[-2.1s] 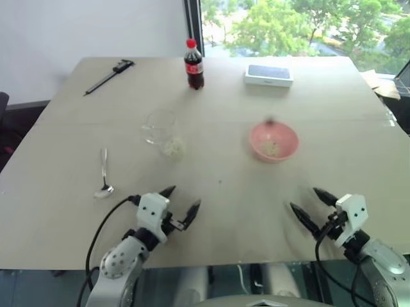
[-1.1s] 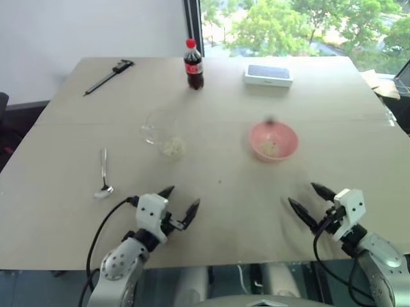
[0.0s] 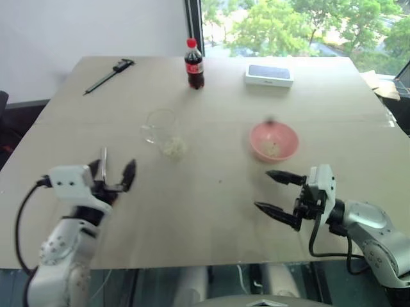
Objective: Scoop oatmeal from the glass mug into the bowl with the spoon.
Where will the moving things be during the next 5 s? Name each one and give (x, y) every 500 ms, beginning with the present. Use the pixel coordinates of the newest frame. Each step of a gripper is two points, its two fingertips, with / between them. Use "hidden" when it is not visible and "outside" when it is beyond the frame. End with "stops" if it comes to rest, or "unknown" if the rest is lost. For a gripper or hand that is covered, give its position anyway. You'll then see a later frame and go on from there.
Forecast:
metal spoon: (104, 176) (104, 176) (101, 175) (92, 181) (99, 179) (167, 151) (212, 164) (216, 168) (219, 167) (229, 152) (236, 143)
left gripper: (100, 159)/(135, 159) (87, 178)/(119, 173) (99, 180)/(106, 177) (91, 188)/(95, 187) (98, 186)/(102, 186) (161, 155)/(165, 157) (206, 168)/(208, 171) (206, 169)/(212, 176) (180, 155)/(199, 174) (103, 141)/(133, 144) (129, 130)/(152, 139)
right gripper: (254, 203)/(266, 172) (247, 216)/(255, 178) (246, 210)/(254, 174) (244, 207)/(254, 172) (241, 198)/(251, 165) (231, 178)/(243, 150) (212, 155)/(226, 145) (218, 144)/(221, 141) (226, 141)/(229, 138) (240, 127)/(243, 125) (248, 118)/(251, 116)

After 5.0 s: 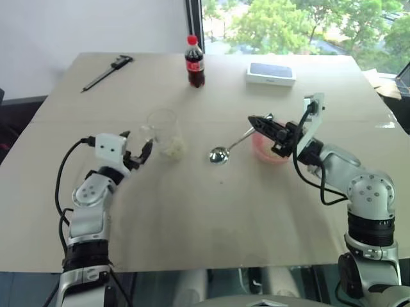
metal spoon: (236, 143) (236, 134) (233, 121) (220, 106) (220, 133) (226, 130) (234, 120) (242, 112) (250, 110) (256, 110) (260, 111)
glass mug with oatmeal: (165, 134) (167, 135) (174, 135) (199, 137) (213, 141) (218, 140) (220, 139) (222, 138) (225, 136) (229, 134) (229, 134)
left gripper: (129, 130)/(152, 139) (141, 125)/(155, 130) (155, 120)/(159, 123) (184, 117)/(187, 121) (200, 119)/(203, 122) (205, 119)/(208, 123) (206, 119)/(209, 122) (208, 118)/(212, 122) (211, 118)/(214, 121) stops
right gripper: (248, 118)/(251, 116) (249, 110)/(252, 108) (244, 95)/(248, 93) (225, 75)/(229, 73) (217, 112)/(220, 109) (227, 107)/(230, 105) (235, 95)/(239, 93) (247, 86)/(250, 84) (260, 85)/(264, 83) (272, 89)/(276, 86) (281, 92)/(284, 89)

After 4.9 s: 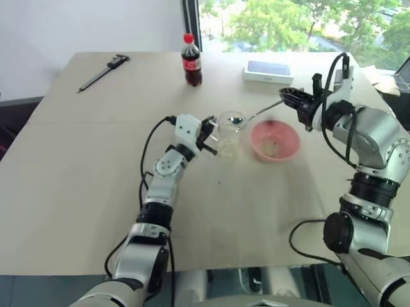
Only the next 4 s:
metal spoon: (259, 112) (264, 106) (288, 111) (294, 119) (271, 101) (247, 84) (223, 109) (206, 134) (207, 133)
glass mug with oatmeal: (229, 134) (229, 133) (218, 131) (209, 130) (206, 132) (202, 134) (200, 134) stops
left gripper: (213, 116)/(217, 120) (213, 115)/(217, 119) (202, 114)/(205, 117) (192, 114)/(196, 118) (188, 117)/(192, 121) (184, 120)/(188, 123) (183, 121)/(187, 125) (181, 122)/(186, 127) (170, 131)/(186, 140)
right gripper: (279, 93)/(283, 90) (289, 88)/(292, 84) (310, 91)/(313, 88) (311, 94)/(314, 92) (287, 73)/(291, 71) (264, 52)/(268, 50) (241, 62)/(252, 62) (227, 68)/(247, 70) (239, 67)/(248, 67)

